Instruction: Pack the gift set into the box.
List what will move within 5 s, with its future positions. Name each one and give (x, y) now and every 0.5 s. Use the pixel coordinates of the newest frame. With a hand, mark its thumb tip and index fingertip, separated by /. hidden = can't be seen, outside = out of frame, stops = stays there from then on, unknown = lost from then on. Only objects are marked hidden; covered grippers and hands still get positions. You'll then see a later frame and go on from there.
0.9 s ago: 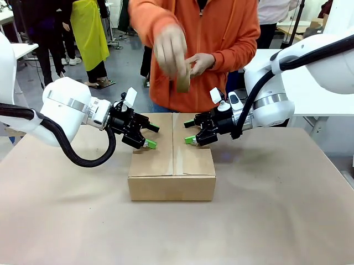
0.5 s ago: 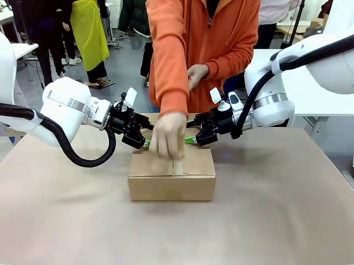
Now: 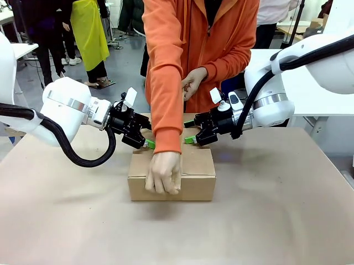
strip of brown packing tape: (176, 138) (175, 140) (174, 141) (174, 141) (174, 141) (174, 143) (174, 144) (174, 145) (174, 146) stops
hand on the left: (178, 188)/(175, 193) (187, 180)/(180, 195) (197, 172)/(184, 197) (194, 148)/(182, 178) (189, 125)/(181, 156) (190, 112)/(180, 140) (190, 103)/(180, 126) (188, 100)/(181, 120) (181, 102)/(176, 119) (171, 108)/(166, 120) (161, 113)/(157, 120)
hand on the right: (178, 86)/(184, 99) (177, 88)/(184, 100) (176, 90)/(183, 101) (174, 90)/(181, 102) (172, 91)/(180, 102) (175, 92)/(182, 101) (179, 99)/(183, 107) (180, 105)/(183, 111) (184, 108)/(188, 114) (191, 111)/(195, 118) (198, 115)/(202, 123)

